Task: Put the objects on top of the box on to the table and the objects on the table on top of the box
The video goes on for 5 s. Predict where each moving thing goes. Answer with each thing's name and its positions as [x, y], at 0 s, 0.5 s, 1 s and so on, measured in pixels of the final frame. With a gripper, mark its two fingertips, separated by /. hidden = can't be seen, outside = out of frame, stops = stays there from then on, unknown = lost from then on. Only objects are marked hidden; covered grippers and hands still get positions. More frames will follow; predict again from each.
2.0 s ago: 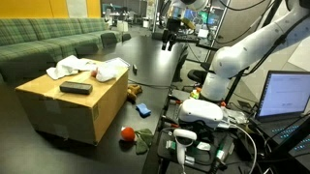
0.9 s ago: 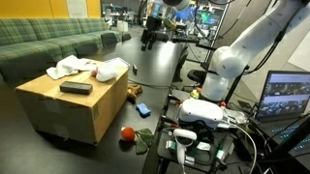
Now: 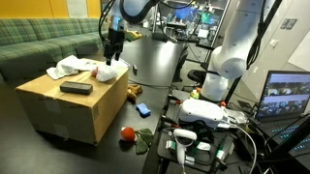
white and pink plush toy: [105, 73] [105, 73] [105, 72] [107, 71] [110, 67] [122, 59] [140, 61] [148, 73] [150, 84] [149, 89] [148, 92]
gripper: [116, 60]/[109, 65] [106, 65]/[99, 70] [104, 70]/[97, 77] [105, 73]/[101, 78] [105, 71]/[104, 72] [119, 59]/[118, 60] [139, 62]/[138, 62] [146, 75]/[146, 76] [147, 87]/[147, 87] [148, 90]/[146, 91] [148, 87]/[142, 90]

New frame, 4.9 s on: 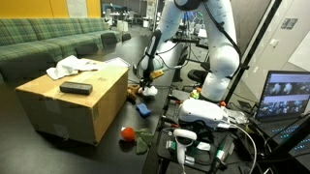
brown plush animal: [133, 92] [133, 92] [133, 92] [133, 92] [133, 93] [133, 92] [134, 91] [136, 88] [137, 83] [135, 71] [131, 59]
gripper: [148, 88]/[144, 90] [145, 84]/[138, 88] [138, 84]/[133, 88] [138, 85]/[135, 90] [135, 87]/[133, 92] [134, 89]/[132, 94] [133, 92]/[133, 94] [134, 91]/[134, 91] [138, 84]/[138, 85] [138, 73]/[137, 74] [131, 58]/[131, 59]

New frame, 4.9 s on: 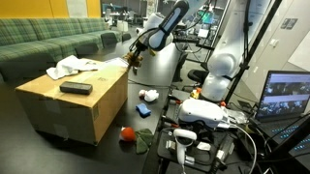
brown plush animal: [133, 60] [123, 51] [114, 55] [111, 60] [109, 67] [106, 71] [109, 71] [112, 72] stops
gripper: [132, 60]/[132, 61] [123, 51]/[122, 52] [114, 55]/[113, 57] [111, 59]/[110, 60] [110, 67]/[109, 68] [105, 71]/[104, 72] [112, 70]/[110, 72] [112, 59]/[108, 65] [89, 47]/[83, 54] [69, 46]/[60, 54] [72, 57]/[63, 65]

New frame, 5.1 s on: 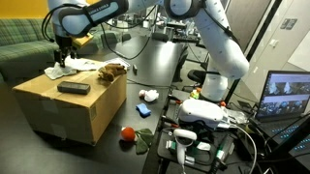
white cloth: [68, 67] [69, 66] [69, 66] [68, 66] [61, 60] [60, 40] [87, 26] [118, 36] [132, 60] [134, 76] [134, 85]
gripper: [73, 58]/[64, 66] [77, 63]/[68, 71] [77, 64]/[72, 68] [74, 65]/[73, 66] [68, 58]/[66, 59] [67, 33]/[65, 35] [94, 19]/[92, 19] [124, 34]/[123, 34] [136, 55]/[135, 56] [137, 71]/[136, 72] [136, 82]/[136, 83]

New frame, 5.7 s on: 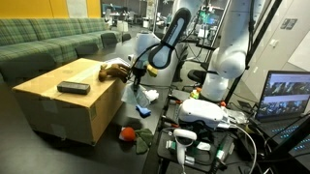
white cloth: [135, 97] [132, 105] [129, 114] [126, 120] stops
gripper: [136, 90]/[135, 91] [134, 94]/[133, 95] [132, 92]/[130, 98] [137, 91]/[132, 98] [143, 96]/[137, 102] [146, 101]/[139, 106] [149, 104]/[142, 109] [149, 108]/[142, 113] [149, 109]/[143, 115] [149, 111]/[143, 117] [147, 113]/[143, 117]

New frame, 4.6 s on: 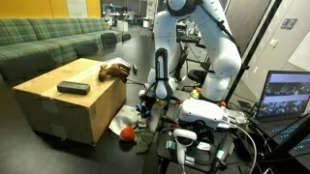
gripper: [149, 111]/[143, 117] [147, 113]/[143, 117] [144, 115]/[144, 115] [144, 113]/[143, 113] [142, 107]/[141, 108] [143, 103]/[138, 106] [144, 100]/[136, 105] [145, 103]/[137, 107] [146, 103]/[138, 107] [147, 104]/[138, 109] [150, 104]/[142, 109]

